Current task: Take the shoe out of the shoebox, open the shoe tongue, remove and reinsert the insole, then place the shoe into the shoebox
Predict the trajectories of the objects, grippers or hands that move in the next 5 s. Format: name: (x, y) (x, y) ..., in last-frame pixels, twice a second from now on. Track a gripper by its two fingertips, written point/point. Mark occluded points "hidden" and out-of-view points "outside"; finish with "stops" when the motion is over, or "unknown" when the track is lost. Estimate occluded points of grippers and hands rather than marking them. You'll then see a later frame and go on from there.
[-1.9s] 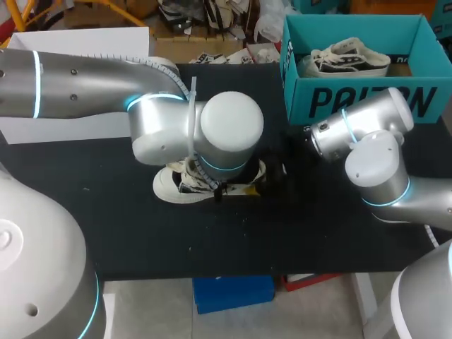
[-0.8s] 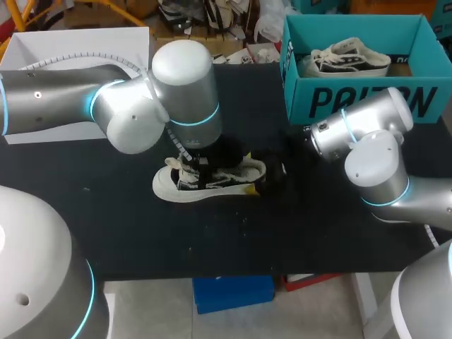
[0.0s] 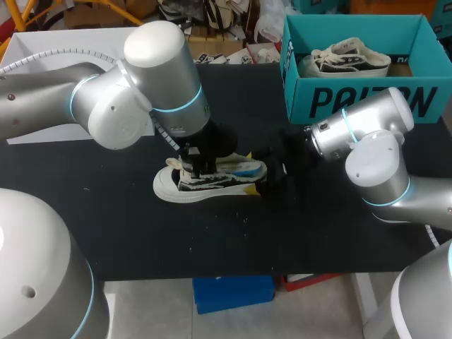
blue and white insole: (215, 177) (216, 177) (217, 177) (218, 177) (218, 177) (218, 176) (219, 176) (219, 175) (225, 172) (238, 163) (241, 148)
robot's left gripper: (214, 177)/(214, 178) (224, 172)/(222, 180) (237, 169)/(233, 182) (246, 169)/(242, 181) (251, 169)/(248, 181) (250, 167)/(249, 181) (248, 175)/(248, 176) (248, 173)/(248, 173) (247, 177)/(247, 177) (250, 158)/(250, 159) (241, 126)/(241, 127)

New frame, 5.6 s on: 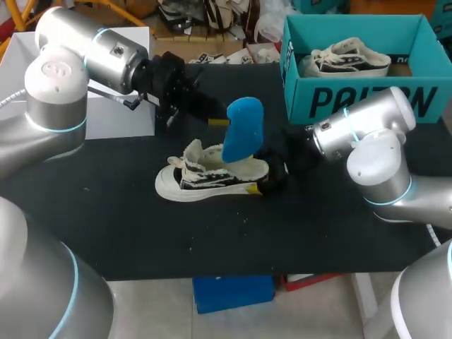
blue and white insole: (244, 130) (250, 120) (250, 104) (244, 85) (242, 80) stops
robot's left gripper: (232, 119)/(232, 119) (229, 98)/(229, 98) (230, 77)/(229, 77) (220, 54)/(220, 54) stops
robot's right gripper: (245, 190)/(243, 167) (245, 190)/(243, 167) (245, 190)/(243, 167) (245, 190)/(243, 167) (250, 188)/(247, 163) (273, 174)/(266, 147) (273, 166)/(264, 140) (269, 163)/(260, 137) (265, 165)/(257, 138) (257, 165)/(247, 138) (259, 165)/(249, 139)

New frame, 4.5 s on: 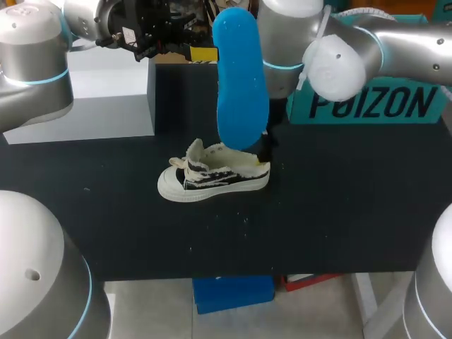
robot's right gripper: (257, 165)/(247, 138) (259, 165)/(249, 139) (260, 169)/(252, 143) (260, 173)/(253, 147) (259, 178)/(252, 152) (260, 181)/(252, 155) (263, 163)/(254, 138) (243, 162)/(236, 135) (234, 162)/(225, 137) (225, 165)/(218, 142) (220, 159)/(219, 155)

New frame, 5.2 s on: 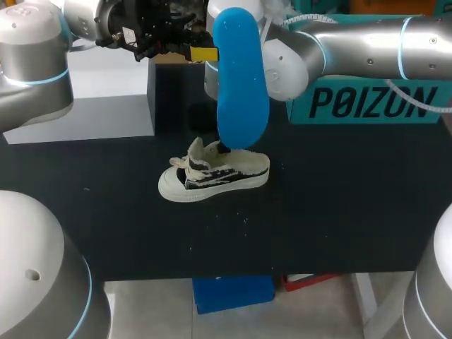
black and white canvas sneaker: (213, 172) (222, 160) (237, 138) (237, 141) (238, 144) (239, 152) (240, 160) stops
robot's right gripper: (220, 157)/(219, 157) (228, 152)/(228, 152) (245, 128)/(245, 127) (249, 128)/(250, 128) (247, 137)/(247, 137) (249, 150)/(250, 150) (252, 156)/(253, 156) (254, 159)/(255, 159) (245, 140)/(271, 147) (253, 120)/(281, 134) (258, 119)/(280, 138)

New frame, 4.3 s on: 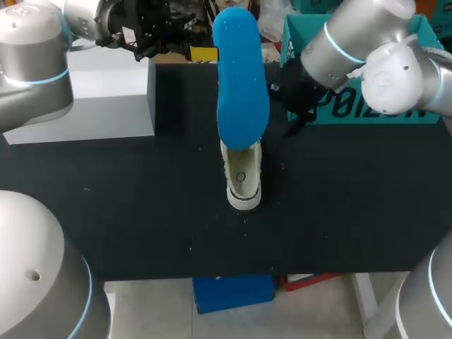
blue and white insole: (242, 80) (242, 80) (242, 80) (242, 80) (246, 90) (246, 104) (246, 123) (249, 150) (249, 159) (249, 167) (249, 175)
robot's left gripper: (218, 52)/(218, 52) (218, 52)/(218, 52) (218, 52)/(218, 52) (218, 52)/(218, 52) (234, 81)/(233, 81) (235, 87)/(235, 87) (237, 129)/(236, 129) (235, 156)/(235, 157) (240, 174)/(240, 175) (235, 194)/(235, 194) (235, 197)/(235, 197)
robot's right gripper: (247, 123)/(277, 136) (257, 121)/(280, 138) (263, 112)/(278, 136) (272, 103)/(277, 130) stops

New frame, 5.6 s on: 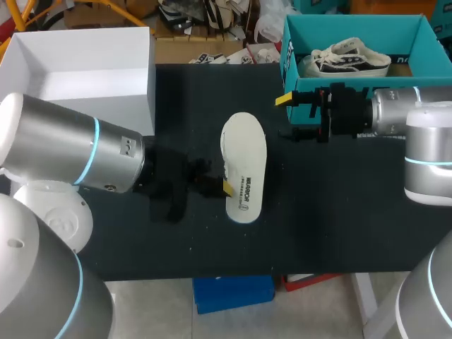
blue and white insole: (245, 167) (240, 153) (251, 136) (255, 132) stops
robot's left gripper: (232, 193)/(231, 193) (226, 179)/(226, 179) (237, 162)/(237, 162) (244, 154)/(244, 154) (243, 154)/(243, 154) (243, 154)/(243, 154) (243, 154)/(243, 154) (246, 160)/(232, 166) (237, 145)/(202, 157) (238, 146)/(196, 153) (254, 145)/(212, 150)
robot's right gripper: (275, 104)/(277, 131) (275, 104)/(277, 131) (275, 104)/(277, 131) (275, 104)/(276, 131) (268, 105)/(269, 130) (261, 121)/(261, 131) (258, 127)/(258, 128) stops

